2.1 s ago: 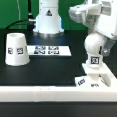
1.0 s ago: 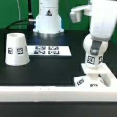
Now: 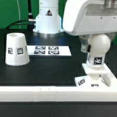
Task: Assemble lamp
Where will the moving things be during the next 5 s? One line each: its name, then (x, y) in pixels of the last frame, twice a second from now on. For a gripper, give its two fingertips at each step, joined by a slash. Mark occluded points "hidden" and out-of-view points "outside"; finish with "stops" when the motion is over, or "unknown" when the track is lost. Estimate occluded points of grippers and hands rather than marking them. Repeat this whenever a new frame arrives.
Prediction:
gripper: (88, 50)/(104, 48) (85, 49)/(107, 50) (86, 49)/(108, 52) (88, 48)/(107, 53) (87, 48)/(109, 53) (84, 48)/(112, 49) (86, 50)/(113, 48) (87, 52)/(109, 47) (93, 53)/(104, 46) (99, 52)/(97, 45) (105, 54)/(94, 46)

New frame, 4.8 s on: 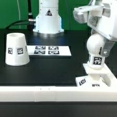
gripper: (104, 54)/(95, 46) (103, 53)/(94, 46) (98, 53)/(97, 47) (92, 52)/(103, 48) (88, 50)/(107, 50) (87, 50)/(108, 51) (86, 48)/(108, 52) (88, 48)/(107, 53) (88, 46)/(112, 52) (87, 48)/(115, 49) (86, 49)/(112, 48)

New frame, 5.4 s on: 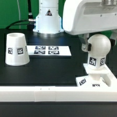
gripper: (89, 49)/(109, 45) (93, 51)/(104, 45) (97, 53)/(96, 46) (99, 54)/(92, 46) (102, 54)/(94, 46) (100, 53)/(94, 47) (93, 53)/(99, 47) (91, 51)/(104, 48) (88, 50)/(107, 49) (86, 49)/(109, 50) (86, 48)/(109, 51)

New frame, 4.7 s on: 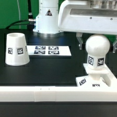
gripper: (86, 49)/(109, 51) (87, 48)/(108, 52) (89, 47)/(107, 53) (90, 46)/(106, 53) (92, 41)/(116, 47) (88, 36)/(114, 39) (88, 36)/(114, 39) (55, 34)/(78, 34) (47, 34)/(71, 35) (26, 32)/(48, 32) (25, 32)/(46, 32)

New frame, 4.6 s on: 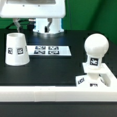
white conical lamp shade: (17, 50) (17, 50) (17, 50) (17, 50) (17, 50) (16, 50) (18, 49) (30, 46) (46, 37) (57, 27) (72, 15)
gripper: (23, 32)/(45, 32) (24, 32)/(46, 32) (13, 31)/(33, 31) (16, 37)/(35, 36) (19, 40)/(35, 39) (24, 39)/(27, 39) (23, 39)/(24, 39) (49, 33)/(50, 33) (63, 21)/(64, 21) (66, 14)/(68, 13) outside

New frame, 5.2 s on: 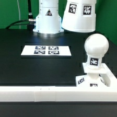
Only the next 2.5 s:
white conical lamp shade: (80, 10) (92, 18) (100, 25) (99, 33) (97, 40) (97, 44)
gripper: outside outside (114, 9)/(116, 8) (112, 21)/(114, 21) (110, 27)/(112, 27) (105, 30)/(116, 29)

